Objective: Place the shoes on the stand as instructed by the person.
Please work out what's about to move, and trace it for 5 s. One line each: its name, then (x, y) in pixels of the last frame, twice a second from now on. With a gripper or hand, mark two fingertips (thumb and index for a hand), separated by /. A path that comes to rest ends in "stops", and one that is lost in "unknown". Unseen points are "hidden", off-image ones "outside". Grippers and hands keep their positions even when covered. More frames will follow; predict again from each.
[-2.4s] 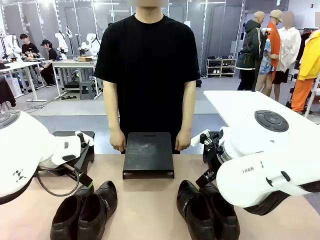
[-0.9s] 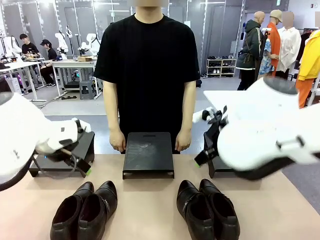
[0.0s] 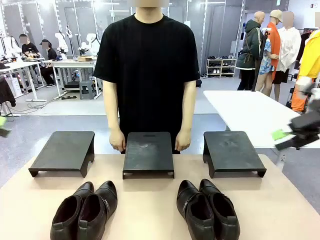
hand on the left: (125, 149)/(122, 151) (124, 149)/(121, 151) (125, 148)/(122, 151) (116, 125)/(112, 129) (128, 81)/(122, 87) (139, 107)/(138, 118) (140, 115)/(140, 129) (139, 114)/(139, 129) (141, 113)/(138, 126) (144, 111)/(141, 123) (142, 110)/(139, 123)
hand on the right: (176, 149)/(179, 151) (176, 149)/(179, 151) (176, 149)/(179, 151) (180, 149)/(183, 151) (186, 149)/(189, 151) (184, 147)/(187, 149) (183, 146)/(186, 148) (183, 147)/(186, 149) (191, 146)/(194, 148) (195, 146)/(198, 148) (191, 146)/(195, 148)
robot's left gripper: (1, 125)/(7, 135) outside outside outside outside outside outside outside outside (10, 138)/outside (59, 171)/(36, 178)
robot's right gripper: (277, 150)/(274, 138) outside outside stops

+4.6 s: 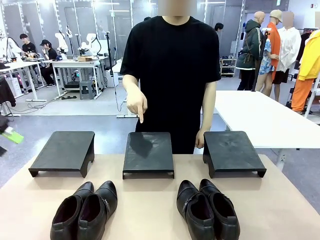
pair of black leather shoes: (84, 212) (84, 212) (84, 212) (84, 212) (84, 212) (84, 212) (84, 207) (86, 195) (86, 186) (85, 187) (99, 166)
hand on the left: (145, 110)/(142, 123) (141, 110)/(139, 123) (138, 110)/(136, 122) (136, 110)/(133, 123) (136, 110)/(133, 124) (136, 110)/(134, 124) (136, 110)/(134, 124) (136, 110)/(134, 124) (136, 108)/(134, 121) (135, 107)/(133, 119) (136, 106)/(134, 118)
hand on the right: (196, 146)/(199, 148) (190, 146)/(193, 148) (184, 146)/(188, 148) (181, 147)/(185, 149) stops
robot's left gripper: (22, 144)/(6, 155) (66, 177)/(42, 183) (79, 198)/(52, 201) (88, 206)/(61, 208) (86, 219)/(71, 220) (82, 223)/(79, 224) (82, 222)/(80, 222) (84, 206)/(82, 206) (85, 188)/(83, 188) (84, 192)/(82, 192) (97, 173)/(95, 173)

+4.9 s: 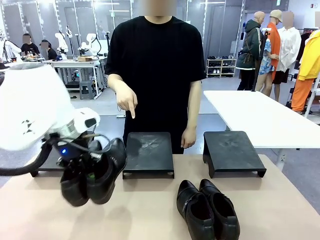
pair of black leather shoes: (93, 172) (126, 144) (142, 136) (147, 138) (147, 144) (148, 146) stops
hand on the left: (135, 106)/(134, 119) (138, 104)/(136, 116) (138, 104)/(136, 116) (138, 104)/(136, 117) (138, 105)/(137, 117) (139, 105)/(137, 118) (140, 105)/(138, 118) (136, 109)/(134, 120) (125, 135)/(122, 139) (125, 142)/(121, 144) (128, 142)/(124, 145)
hand on the right: (181, 146)/(185, 148) (181, 145)/(185, 148) (181, 145)/(184, 147) (181, 145)/(184, 147) (181, 146)/(184, 148) (182, 146)/(185, 148) (183, 147)/(187, 149) (186, 148)/(189, 150) stops
robot's left gripper: (91, 181)/(88, 181) (126, 150)/(124, 150) (145, 140)/(144, 140) (150, 141)/(149, 141) (149, 147)/(147, 147) (153, 149)/(143, 149) (157, 146)/(144, 146) (160, 141)/(139, 141) stops

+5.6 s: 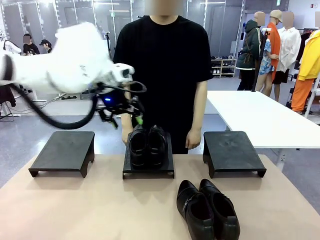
hand on the left: (131, 143)/(127, 146) (129, 145)/(126, 148) (127, 148)/(124, 151) (125, 151)/(122, 153) (126, 151)/(123, 154) (126, 151)/(123, 154) (124, 151)/(121, 155) (119, 151)/(116, 155) (123, 151)/(120, 154) (128, 149)/(125, 152) (129, 147)/(125, 150)
hand on the right: (186, 147)/(189, 149) (184, 146)/(187, 148) (182, 146)/(185, 148) (181, 145)/(183, 148) (193, 127)/(198, 129) (212, 73)/(223, 67) (202, 111)/(211, 121) (201, 110)/(211, 120) (202, 109)/(211, 120) (202, 106)/(212, 117) (203, 106)/(212, 117)
robot's left gripper: (143, 124)/(121, 127) (86, 128)/(70, 141) (1, 136)/(1, 155) outside outside stops
robot's right gripper: outside outside outside outside outside outside outside outside outside (304, 176)/(290, 159) (258, 193)/(236, 184)

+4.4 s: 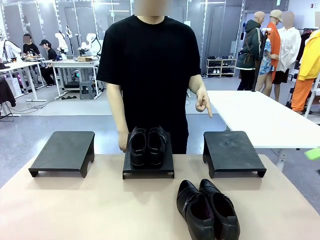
pair of black leather shoes: (209, 211) (209, 211) (209, 211) (209, 211) (209, 211) (209, 211) (209, 211) (210, 209) (225, 181) (231, 178) (234, 171)
hand on the left: (127, 149)/(125, 152) (128, 147)/(125, 151) stops
hand on the right: (202, 106)/(211, 118) (202, 106)/(212, 117) (203, 106)/(212, 117) (203, 106)/(212, 117) (203, 106)/(211, 117) (203, 105)/(212, 116) (203, 105)/(211, 116) (203, 104)/(211, 116) (202, 101)/(211, 113) (202, 100)/(211, 112) (202, 98)/(211, 110)
robot's right gripper: (318, 175)/(306, 157) (265, 191)/(244, 181) (234, 193)/(207, 188) (224, 205)/(198, 202) (223, 208)/(197, 207) (214, 216)/(205, 217) (214, 218)/(206, 220) (213, 216)/(211, 216) (228, 186)/(226, 187) (238, 178)/(235, 179) (239, 180)/(237, 181)

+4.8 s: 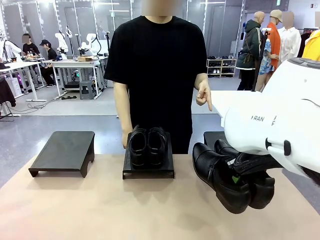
pair of black leather shoes: (234, 176) (235, 163) (235, 149) (236, 138) (233, 138) (231, 137) (230, 140) (230, 143) stops
hand on the right: (202, 98)/(211, 111) (202, 97)/(212, 109) (203, 96)/(213, 107) (204, 95)/(214, 106) (204, 95)/(214, 106) (205, 95)/(214, 106) (204, 96)/(214, 108) (204, 97)/(214, 109) (203, 98)/(213, 110) (201, 99)/(211, 111) (197, 103)/(205, 114)
robot's right gripper: (239, 180)/(236, 181) (248, 161)/(245, 161) (248, 148)/(246, 148) (241, 142)/(239, 143) (239, 141)/(237, 141) (234, 141)/(232, 141) (234, 144)/(232, 144) (232, 147)/(230, 147) (239, 144)/(222, 143) (240, 142)/(222, 142) (242, 140)/(222, 139)

